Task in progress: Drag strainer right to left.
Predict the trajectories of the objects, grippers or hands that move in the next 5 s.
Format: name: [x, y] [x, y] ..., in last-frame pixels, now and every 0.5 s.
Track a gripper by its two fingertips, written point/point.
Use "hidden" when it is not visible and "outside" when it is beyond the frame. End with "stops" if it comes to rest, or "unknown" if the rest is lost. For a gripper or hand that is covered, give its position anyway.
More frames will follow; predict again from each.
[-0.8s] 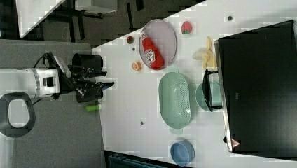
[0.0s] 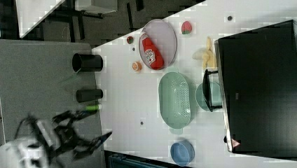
green oval strainer: [174, 100] [174, 100] [174, 100] [174, 100] [172, 97] [164, 97] [157, 98] [151, 100] [144, 100] [136, 100] [129, 99]
robot gripper: [96, 112]/[112, 132] [146, 105]/[154, 125] [168, 95]/[173, 113] [169, 86]/[174, 104] [171, 89]/[175, 106] [165, 90]/[168, 106] [157, 91]/[160, 107] [150, 92]/[152, 108] [143, 92]/[144, 108] [136, 92]/[137, 107] [130, 92]/[130, 106]

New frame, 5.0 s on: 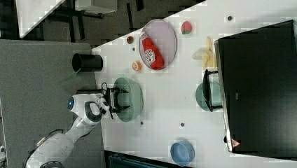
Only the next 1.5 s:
green oval strainer: [128, 99] [126, 99] [124, 99] [122, 99]
robot gripper: [129, 92]/[130, 106] [125, 92]/[126, 106] [123, 93]/[124, 107] [123, 100]/[124, 115]

